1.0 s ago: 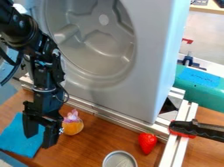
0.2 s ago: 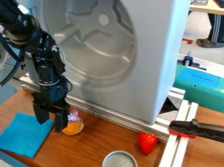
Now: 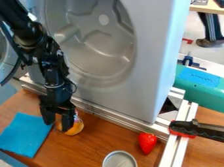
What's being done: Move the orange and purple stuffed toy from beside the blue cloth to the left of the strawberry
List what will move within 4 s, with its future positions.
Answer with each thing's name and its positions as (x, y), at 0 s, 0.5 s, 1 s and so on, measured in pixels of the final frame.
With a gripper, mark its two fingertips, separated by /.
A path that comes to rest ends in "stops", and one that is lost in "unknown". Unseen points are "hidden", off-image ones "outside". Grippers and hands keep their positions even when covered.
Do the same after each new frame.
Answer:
orange and purple stuffed toy: (72, 124) (71, 123) (68, 126) (71, 128) (77, 132) (97, 137) (99, 142) stops
black robot gripper: (49, 123)/(67, 130) (52, 125)/(69, 130) (55, 130)/(64, 134) (57, 133)/(66, 136) (62, 137)/(70, 140) (83, 142)/(90, 144) (84, 147)/(94, 150) (63, 134)/(84, 140) (38, 138)/(61, 148)

